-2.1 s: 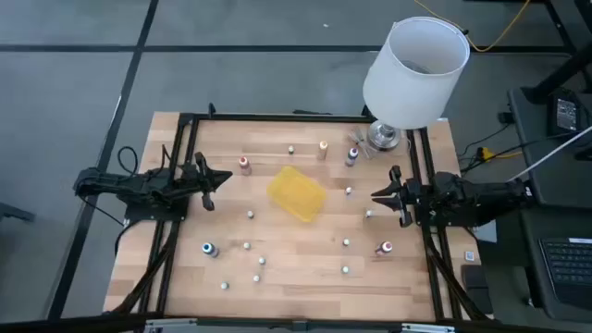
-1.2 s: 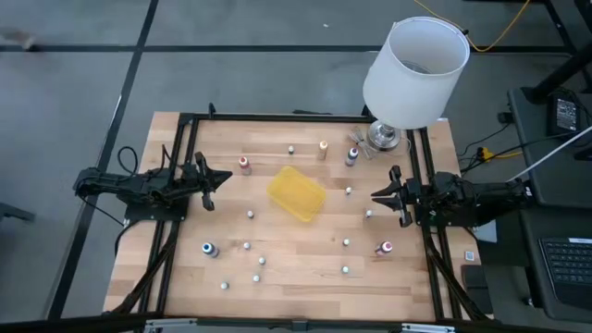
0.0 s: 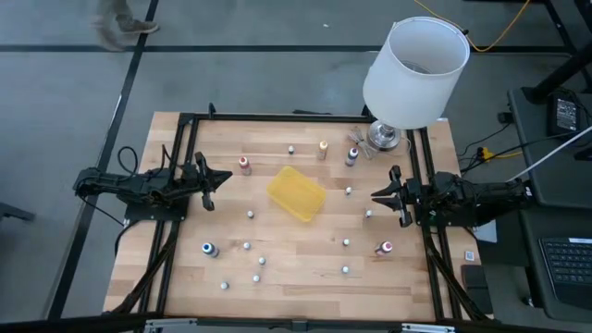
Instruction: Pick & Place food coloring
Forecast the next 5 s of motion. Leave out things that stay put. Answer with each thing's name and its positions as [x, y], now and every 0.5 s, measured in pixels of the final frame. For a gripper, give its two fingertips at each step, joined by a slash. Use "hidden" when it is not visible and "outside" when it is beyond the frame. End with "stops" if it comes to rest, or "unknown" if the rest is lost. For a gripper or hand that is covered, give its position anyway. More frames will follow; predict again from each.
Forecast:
robot's right gripper: [372, 199]/[371, 195] [372, 199]/[371, 195] [372, 199]/[371, 195] [372, 199]/[371, 195] [372, 199]/[371, 195] [372, 198]/[371, 195] [376, 192]/[375, 189] [379, 187]/[378, 181] [369, 173]/[367, 159] [332, 147]/[336, 132] [291, 126]/[299, 113]

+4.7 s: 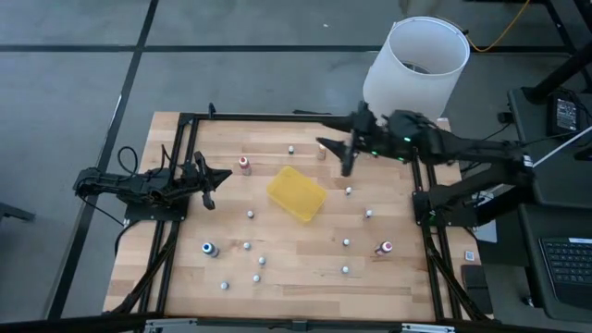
robot's right gripper: [315, 137]/[321, 123] [283, 119]/[292, 107] [277, 114]/[288, 107] [282, 120]/[294, 115] [281, 136]/[292, 130] [284, 148]/[294, 142] [286, 153]/[296, 147] [287, 153]/[295, 148] [290, 150]/[293, 148] [291, 149]/[294, 147] [293, 147]/[296, 144]

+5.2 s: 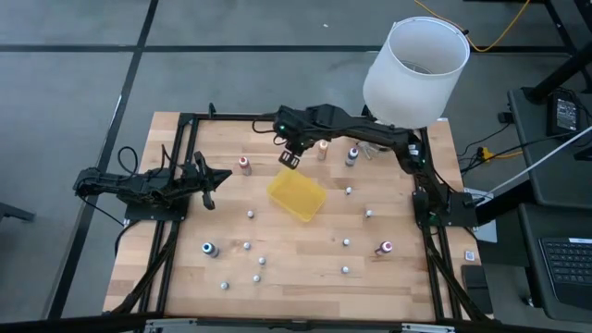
robot's right gripper: [292, 148]/[294, 144] [293, 170]/[294, 165] [296, 196]/[297, 192] [301, 203]/[302, 199] [304, 206]/[306, 201] [306, 212]/[307, 208] [302, 213]/[303, 209] [302, 214]/[303, 209] [301, 215]/[302, 210] [301, 216]/[303, 208] [300, 209]/[303, 201]

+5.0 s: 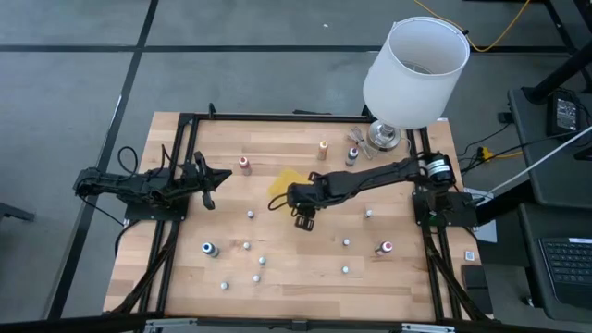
robot's right gripper: [300, 209]/[303, 201] [308, 197]/[313, 187] [327, 186]/[340, 176] [345, 188]/[358, 181] [341, 193]/[354, 185] [343, 194]/[355, 187] [344, 193]/[351, 188] [345, 191]/[347, 189] [347, 191]/[349, 189] [337, 185]/[339, 181] [311, 189]/[312, 185]

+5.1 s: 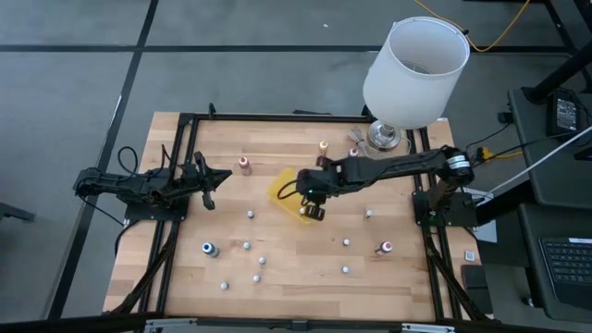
robot's right gripper: [307, 192]/[309, 188] [295, 203]/[295, 199] [294, 209]/[294, 204] [296, 212]/[296, 207] [297, 213]/[297, 207] [297, 212]/[297, 206] [293, 208]/[294, 201] [292, 198]/[295, 190] [312, 205]/[320, 190] [347, 209]/[358, 197] [364, 210]/[378, 201]

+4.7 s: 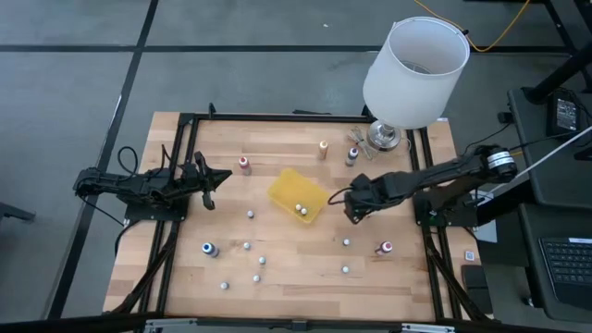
robot's right gripper: [356, 208]/[370, 198] [360, 212]/[374, 204] [361, 217]/[374, 209] [363, 216]/[372, 210] [367, 215]/[369, 212] [362, 211]/[364, 208] [344, 203]/[346, 199] [310, 192]/[311, 187] [295, 196]/[296, 191] [291, 204]/[291, 199] [292, 207]/[292, 203]

